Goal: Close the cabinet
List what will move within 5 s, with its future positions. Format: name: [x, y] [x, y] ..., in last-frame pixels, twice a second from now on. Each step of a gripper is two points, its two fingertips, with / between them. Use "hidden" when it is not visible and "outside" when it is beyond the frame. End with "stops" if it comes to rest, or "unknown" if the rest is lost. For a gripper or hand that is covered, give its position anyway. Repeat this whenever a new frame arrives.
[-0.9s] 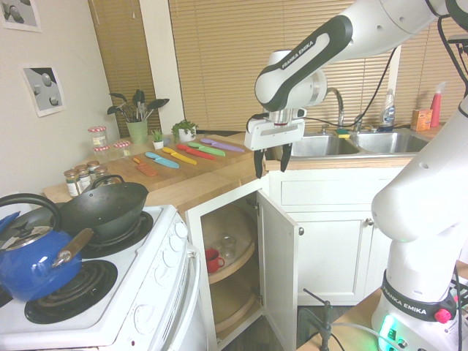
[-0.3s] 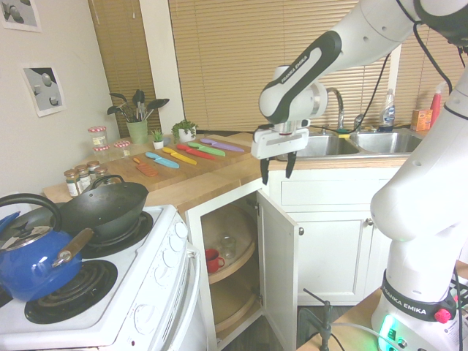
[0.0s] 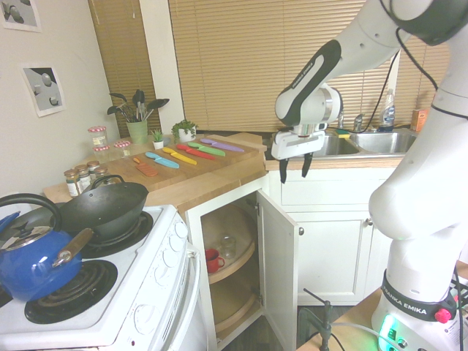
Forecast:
white cabinet door: [279, 271] [279, 271] [279, 271] [279, 271] [279, 271] [279, 271] [278, 271] [278, 271] [271, 274] [259, 273] [249, 271]
robot gripper: [283, 184]/[303, 177] [289, 193]/[307, 188] [290, 201]/[305, 197] [287, 209]/[300, 204] [286, 215]/[295, 209] [287, 214]/[292, 210] [288, 215]/[290, 211] [287, 219]/[289, 215] [277, 220]/[279, 217] [260, 221]/[262, 218] [244, 220]/[246, 217]

